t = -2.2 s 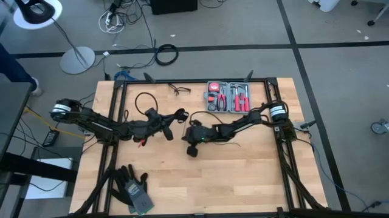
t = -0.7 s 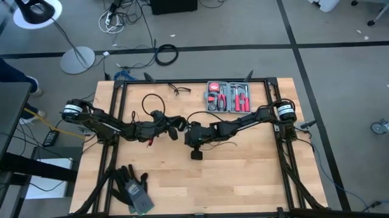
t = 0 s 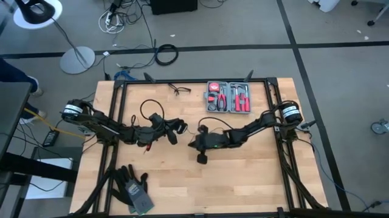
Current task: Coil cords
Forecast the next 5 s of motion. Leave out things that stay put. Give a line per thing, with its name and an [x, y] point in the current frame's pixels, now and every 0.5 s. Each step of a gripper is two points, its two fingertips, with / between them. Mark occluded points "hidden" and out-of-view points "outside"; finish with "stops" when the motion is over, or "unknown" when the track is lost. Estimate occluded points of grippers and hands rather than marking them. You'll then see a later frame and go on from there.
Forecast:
thin black cord: [192, 133] [193, 134] [195, 136] [197, 139] [198, 140] [198, 140] [199, 140] [198, 138] [198, 134] [198, 130] [197, 128]
robot's left gripper: [179, 119]/[179, 119] [180, 120]/[180, 120] [180, 119]/[180, 119] [182, 123]/[182, 123] [183, 124]/[183, 124] [184, 124]/[184, 124] [185, 127]/[185, 127] [185, 134]/[185, 134] [184, 129]/[184, 129] [182, 122]/[182, 122] [180, 118]/[180, 118]
robot's right gripper: [189, 145]/[189, 145] [194, 142]/[194, 141] [202, 141]/[203, 136] [196, 133]/[196, 129] [190, 134]/[190, 131] [190, 132]/[190, 132] [191, 131]/[191, 131] [191, 126]/[191, 126] [199, 125]/[199, 125] [215, 133]/[215, 132] [205, 139]/[205, 139]

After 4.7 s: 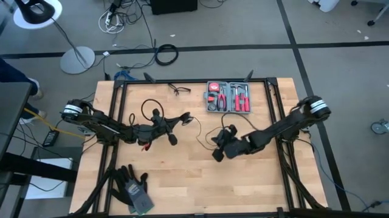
thin black cord: [198, 129] [196, 127] [195, 126] [195, 125] [196, 126] [199, 128] [198, 128] [194, 126] [194, 127] [191, 125] [190, 124]
robot's left gripper: [180, 118]/[180, 118] [180, 118]/[180, 118] [179, 117]/[179, 117] [179, 117]/[179, 117] [179, 116]/[179, 116] [180, 115]/[180, 115] [180, 115]/[180, 115] [175, 111]/[175, 111] [173, 114]/[173, 114] stops
robot's right gripper: [212, 139]/[212, 139] [201, 139]/[202, 138] [199, 137]/[200, 134] [198, 132]/[198, 132] [200, 131]/[200, 131] [192, 129]/[192, 129] [185, 129]/[185, 129] [189, 135]/[190, 133] [215, 131]/[217, 129] [205, 134]/[207, 132] [192, 132]/[194, 128]

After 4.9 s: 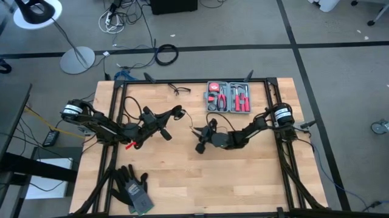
robot's right gripper: [193, 132]/[194, 129] [190, 130]/[192, 127] [189, 130]/[189, 130] [181, 136]/[181, 136] [184, 143]/[184, 142] [190, 141]/[191, 139] [190, 137]/[191, 134] [188, 133]/[190, 129] [187, 130]/[187, 129] [175, 130]/[175, 130] [174, 131]/[174, 131]

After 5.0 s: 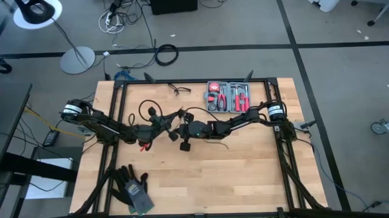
robot's right gripper: [174, 131]/[174, 131] [175, 133]/[175, 133] [182, 132]/[182, 132] [187, 137]/[187, 137] [184, 134]/[184, 133] [186, 137]/[187, 133] [197, 130]/[200, 125] [189, 119]/[189, 119] [187, 118]/[187, 118] [184, 121]/[184, 121] [209, 119]/[209, 119]

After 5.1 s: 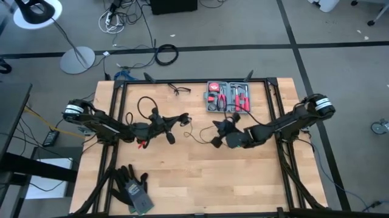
robot's left gripper: [179, 117]/[179, 117] [193, 120]/[193, 120] [193, 119]/[193, 119] [192, 120]/[192, 120] [192, 120]/[192, 120] [192, 120]/[192, 120] [192, 120]/[192, 120] [191, 120]/[191, 120] [190, 118]/[190, 118] [186, 119]/[186, 119] [186, 119]/[186, 119]
robot's right gripper: [213, 121]/[213, 121] [204, 124]/[204, 124] [196, 128]/[196, 128] [192, 128]/[192, 128] [211, 124]/[211, 124] [198, 130]/[198, 130] [195, 131]/[195, 131] [189, 131]/[189, 131] [192, 132]/[192, 132] [214, 135]/[214, 135] [196, 136]/[198, 134]

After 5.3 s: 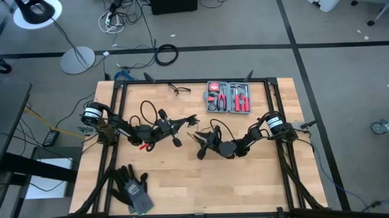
robot's left gripper: [186, 119]/[186, 119] [186, 118]/[186, 118] [189, 120]/[189, 120] [188, 124]/[188, 124] [188, 124]/[188, 124] [187, 126]/[187, 126] [188, 129]/[188, 129] [181, 126]/[181, 126] [178, 125]/[178, 125] [180, 120]/[180, 120] [183, 119]/[183, 119]
robot's right gripper: [194, 135]/[196, 132] [191, 134]/[192, 134] [181, 136]/[181, 136] [184, 135]/[184, 135] [193, 131]/[193, 131] [197, 128]/[197, 128] [200, 127]/[201, 126] [212, 131]/[214, 128] [198, 132]/[199, 128] [196, 121]/[197, 118] [192, 121]/[193, 119]

